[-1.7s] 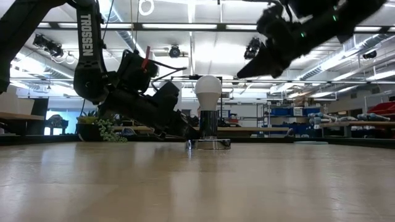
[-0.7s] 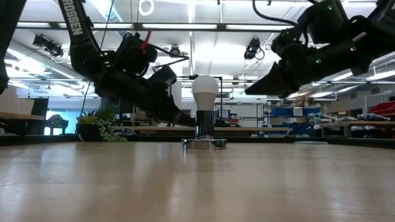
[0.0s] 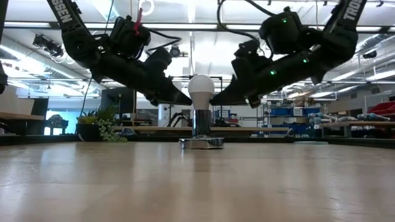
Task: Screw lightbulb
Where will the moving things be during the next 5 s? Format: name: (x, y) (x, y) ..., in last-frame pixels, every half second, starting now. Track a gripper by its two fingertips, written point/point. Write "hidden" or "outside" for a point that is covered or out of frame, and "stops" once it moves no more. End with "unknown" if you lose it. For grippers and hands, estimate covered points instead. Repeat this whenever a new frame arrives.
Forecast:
white light bulb: (201, 92) (201, 92) (200, 93) (200, 93) (200, 93) (198, 94) (196, 95) (197, 95) (202, 95) (211, 94) (220, 93)
chrome lamp socket base: (201, 131) (200, 131) (200, 131) (200, 131) (200, 131) (197, 131) (195, 131) (196, 131) (202, 131) (211, 131) (219, 131)
robot's left gripper: (191, 101)/(191, 101) (191, 100)/(191, 100) (181, 110)/(181, 110) (183, 116)/(183, 116) (185, 120)/(185, 120) (183, 125)/(183, 125) (181, 130)/(181, 130) (186, 133)/(186, 133) (187, 134)/(187, 134) (205, 136)/(205, 136) (209, 136)/(209, 136)
robot's right gripper: (211, 102)/(211, 102) (211, 102)/(211, 103) (218, 119)/(218, 119) (216, 138)/(216, 138) (225, 121)/(225, 122) (213, 93)/(213, 95) (193, 54)/(199, 60) (191, 42)/(200, 51) (196, 40)/(204, 51) (210, 56)/(218, 64) (211, 73)/(220, 80)

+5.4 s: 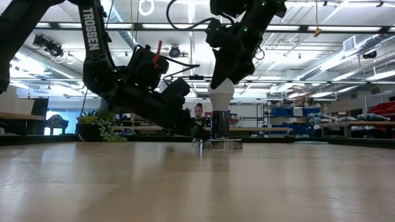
robot's right gripper: (213, 89)/(221, 93) (221, 91)/(214, 91) (202, 64)/(214, 73) (207, 83)/(227, 92) (220, 88)/(222, 92) (211, 76)/(214, 78) (206, 70)/(224, 80) (212, 89)/(224, 95) (218, 89)/(213, 90) (203, 66)/(221, 79) (209, 75)/(228, 84)

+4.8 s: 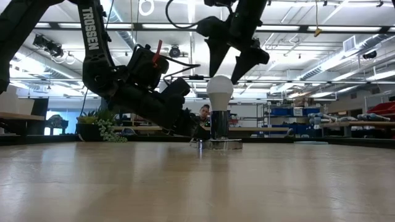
robot's right gripper: (211, 77)/(231, 85) (204, 75)/(224, 84) (212, 92)/(227, 97) (214, 93)/(207, 92) (200, 75)/(219, 87) (214, 95)/(230, 99) (229, 97)/(220, 97) (209, 71)/(215, 78) (208, 77)/(232, 84) (214, 85)/(234, 90) (227, 86)/(221, 90)

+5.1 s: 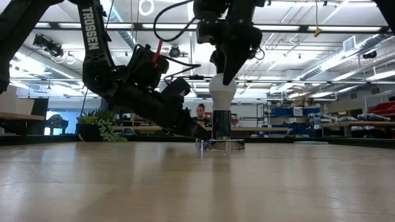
robot's right gripper: (225, 85)/(218, 89) (212, 69)/(233, 80) (215, 92)/(236, 98) (227, 92)/(222, 96) (223, 81)/(229, 87) (207, 82)/(228, 89) (218, 87)/(220, 91) (210, 81)/(205, 84) (198, 68)/(217, 76) (209, 84)/(225, 88) (208, 82)/(206, 84)

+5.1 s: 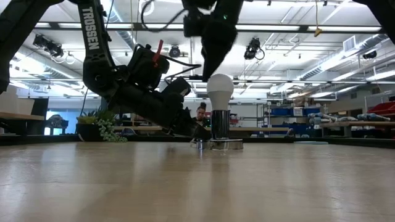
robot's right gripper: (205, 78)/(203, 81) (202, 63)/(211, 68) (211, 84)/(226, 89) (216, 85)/(221, 90) (215, 82)/(212, 88) (210, 75)/(227, 84) (214, 88)/(226, 94) (224, 89)/(216, 93) (211, 78)/(218, 85) (213, 87)/(233, 94) (219, 90)/(222, 94)

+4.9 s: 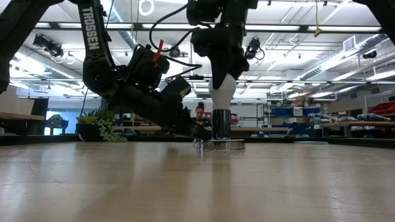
robot's right gripper: (216, 89)/(224, 94) (217, 91)/(213, 93) (210, 87)/(234, 94) (209, 90)/(225, 94) (201, 87)/(201, 90) (200, 81)/(216, 91) (209, 85)/(221, 91) (222, 89)/(209, 89) (201, 63)/(214, 70) (207, 82)/(225, 88) (216, 84)/(219, 88)

